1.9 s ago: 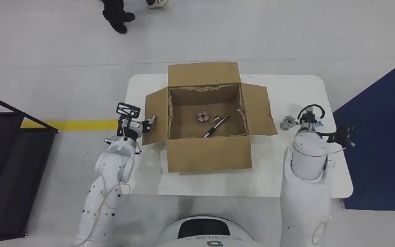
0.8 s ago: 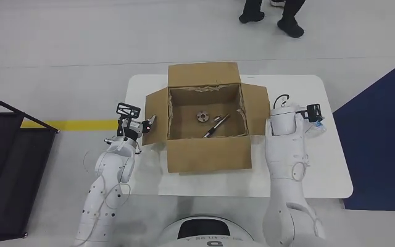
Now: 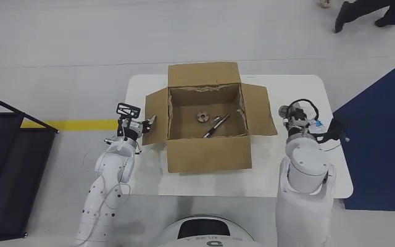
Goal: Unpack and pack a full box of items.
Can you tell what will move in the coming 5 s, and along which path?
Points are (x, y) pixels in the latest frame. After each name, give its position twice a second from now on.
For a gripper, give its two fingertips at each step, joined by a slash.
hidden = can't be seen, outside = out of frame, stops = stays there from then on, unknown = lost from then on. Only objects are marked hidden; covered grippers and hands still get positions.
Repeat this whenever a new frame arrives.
cylindrical metal part: (286, 112) (223, 106) (202, 120) (201, 125) (200, 130) stops
robot's right gripper: (296, 100)/(293, 114) (219, 97)/(228, 107) (196, 116)/(209, 123) (190, 102)/(219, 121) (297, 92)/(296, 128) (336, 117)/(326, 150) (318, 113)/(315, 141) (317, 114)/(311, 143) (317, 112)/(310, 139) (316, 116)/(310, 132) (320, 112)/(313, 127)

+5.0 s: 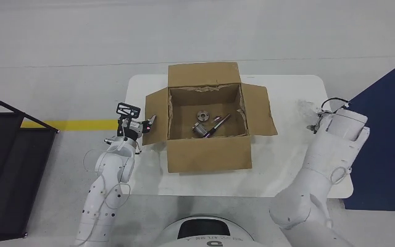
clear plastic bottle: (314, 116) (305, 115) (292, 94) (215, 119) (219, 127) (220, 127) (220, 127) (220, 127) (220, 127) (220, 127) (214, 127)
robot's left gripper: (122, 106)/(157, 117) (122, 106)/(157, 117) (122, 106)/(157, 117) (122, 106)/(157, 117) (122, 106)/(157, 117) (110, 108)/(146, 114) (105, 125)/(137, 131) (123, 115)/(148, 121) (145, 100)/(172, 114) (155, 105)/(182, 121) (154, 107)/(181, 122)
robot's right gripper: (320, 112)/(313, 127) (309, 111)/(304, 129) (294, 96)/(291, 114) (217, 108)/(230, 119) (208, 101)/(233, 120) (236, 82)/(256, 113) (271, 84)/(278, 119) (270, 86)/(273, 119) (274, 91)/(274, 125) (300, 95)/(289, 127) (277, 92)/(266, 123)

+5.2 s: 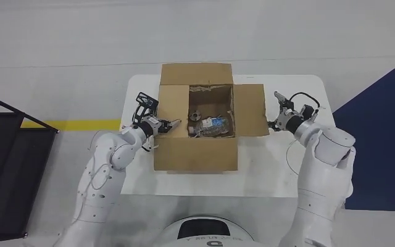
cardboard box: (197, 117) (196, 117) (195, 117) (195, 117) (195, 117) (195, 117) (195, 117) (195, 120) (195, 125) stops
robot's left gripper: (154, 106)/(181, 122) (150, 105)/(178, 120) (131, 109)/(159, 118) (127, 113)/(155, 121) (127, 113)/(155, 121) (127, 113)/(155, 121) (127, 113)/(155, 121) (127, 113)/(155, 121) (121, 112)/(149, 120) (113, 118)/(144, 139) (135, 119)/(161, 146)
robot's right gripper: (276, 90)/(261, 122) (267, 84)/(254, 119) (212, 84)/(219, 118) (205, 90)/(218, 121) (210, 88)/(221, 120) (259, 46)/(238, 78) (254, 47)/(236, 75) (245, 47)/(226, 79) (232, 59)/(226, 94) (231, 57)/(225, 93) (229, 58)/(224, 94)

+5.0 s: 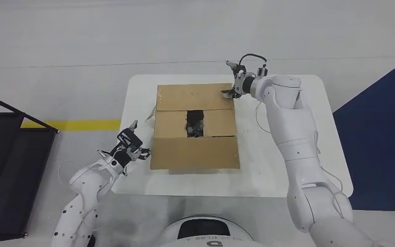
cardboard box: (195, 125) (195, 117) stops
clear tape strip: (150, 129) (150, 129) (150, 129) (150, 129) (150, 129) (150, 129) (148, 112) (156, 101) (170, 103) (184, 109) (193, 119)
robot's left gripper: (135, 119)/(161, 146) (126, 102)/(159, 120) (128, 102)/(160, 117) (104, 106)/(140, 116) (105, 109)/(140, 120) (120, 105)/(152, 120) (120, 95)/(154, 107) (118, 81)/(156, 93) (150, 79)/(186, 96) (171, 86)/(199, 96) (156, 81)/(185, 94)
robot's right gripper: (229, 58)/(224, 94) (247, 55)/(232, 90) (230, 69)/(226, 104) (220, 77)/(227, 109) (219, 80)/(226, 111) (215, 86)/(226, 114) stops

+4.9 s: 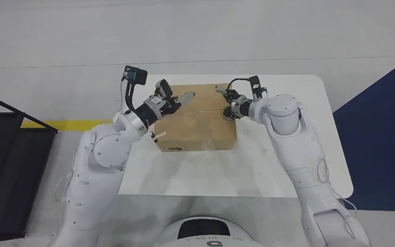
robot's left gripper: (167, 84)/(194, 95) (97, 99)/(131, 102) (115, 100)/(148, 105) (129, 95)/(162, 105) (132, 94)/(165, 106) stops
robot's right gripper: (215, 86)/(226, 114) (215, 86)/(226, 114) (215, 86)/(226, 114) (215, 86)/(226, 114) (215, 86)/(226, 114) (218, 82)/(227, 112) (218, 77)/(224, 107) (156, 108)/(185, 121) (188, 79)/(210, 103) (240, 62)/(248, 95) (218, 73)/(226, 99)

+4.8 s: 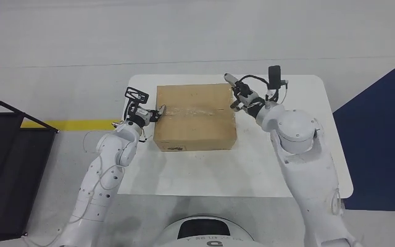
robot's right gripper: (225, 73)/(235, 101) (199, 85)/(211, 108) (187, 89)/(204, 112) (155, 98)/(182, 112) (168, 107)/(169, 107) (166, 108)/(166, 108) (178, 107)/(178, 107) (195, 105)/(195, 106) (196, 101)/(197, 101) (188, 112)/(189, 113) (206, 109)/(207, 109)

